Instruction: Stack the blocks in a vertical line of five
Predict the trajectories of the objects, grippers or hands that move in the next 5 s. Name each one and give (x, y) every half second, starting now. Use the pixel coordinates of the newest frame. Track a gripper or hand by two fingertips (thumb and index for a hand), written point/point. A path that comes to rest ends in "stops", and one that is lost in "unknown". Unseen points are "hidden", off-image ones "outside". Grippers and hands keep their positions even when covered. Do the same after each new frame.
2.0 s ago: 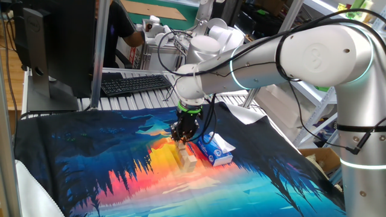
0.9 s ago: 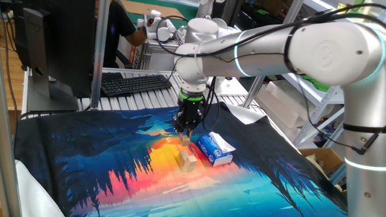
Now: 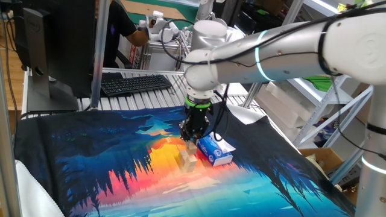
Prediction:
gripper: (188, 145)/(194, 143) (190, 148)/(195, 146) (191, 148)/(197, 146) (191, 149)/(197, 148) (191, 150)/(197, 148) (191, 150)/(196, 149) (190, 150)/(196, 149) (191, 151)/(196, 150) (190, 152)/(196, 150) (189, 152)/(197, 151) (185, 152)/(198, 150)

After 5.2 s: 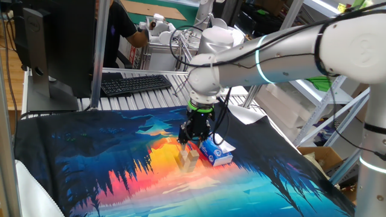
gripper: (184, 150)/(198, 148) (182, 148)/(195, 146) (180, 148)/(193, 146) (179, 150)/(192, 148) (179, 151)/(191, 149) (180, 152)/(189, 150) stops

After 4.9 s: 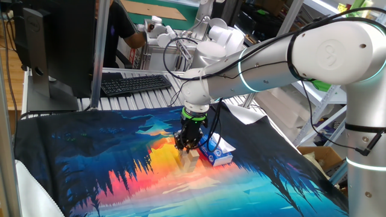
wooden block: (185, 155) (185, 155) (185, 153) (187, 145) (189, 142) (190, 141) (192, 141) (193, 141) (194, 144) (195, 145) (195, 147)
operator's hand: (151, 28)/(149, 25) (151, 25)/(149, 23) (152, 24)/(150, 21) (153, 22)/(150, 20) stops
gripper: (180, 153)/(188, 152) (180, 153)/(188, 152) (180, 153)/(188, 152) (185, 142)/(191, 140) (187, 140)/(192, 138) (189, 139)/(194, 137) (191, 139)/(196, 138) (191, 139)/(196, 137) (192, 142)/(197, 141) (193, 144)/(198, 142) (193, 145)/(199, 144)

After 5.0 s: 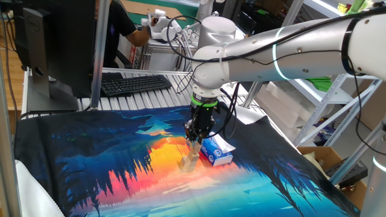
gripper: (193, 145)/(199, 144) (193, 146)/(198, 144) (193, 147)/(198, 145) (194, 147)/(199, 145) (194, 147)/(200, 146) (194, 148)/(200, 146) (194, 148)/(200, 147) (194, 148)/(199, 147) (193, 148)/(199, 147) (189, 149)/(201, 147) (184, 145)/(202, 142)

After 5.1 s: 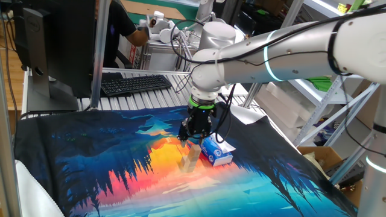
operator's hand: (153, 22)/(151, 20) (152, 24)/(150, 21) (152, 25)/(149, 22) (151, 26)/(149, 24) (151, 27)/(149, 25) (151, 28)/(148, 26) (151, 30)/(149, 27) stops
gripper: (183, 145)/(201, 143) (182, 145)/(196, 143) (180, 148)/(193, 145) (180, 148)/(193, 146) (179, 150)/(192, 147) (179, 152)/(192, 149) (179, 153)/(192, 151) (179, 155)/(192, 152) (182, 157)/(190, 155) stops

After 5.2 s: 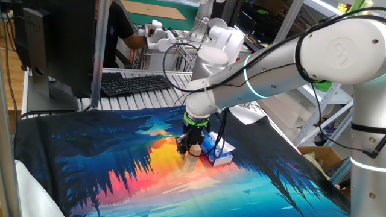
wooden block: (186, 160) (186, 156) (186, 149) (187, 142) (191, 138) (194, 136) (196, 139) (198, 142) stops
operator's hand: (152, 32)/(150, 30) (151, 30)/(149, 28) (151, 26)/(149, 24) (152, 21)/(149, 19) (153, 18)/(150, 15) (154, 16)/(151, 13) stops
gripper: (183, 157)/(189, 155) (183, 152)/(188, 151) (183, 146)/(188, 144) (183, 139)/(189, 137) (186, 134)/(192, 132) (190, 133)/(196, 131) (193, 135)/(199, 134) (194, 139)/(200, 137) stops

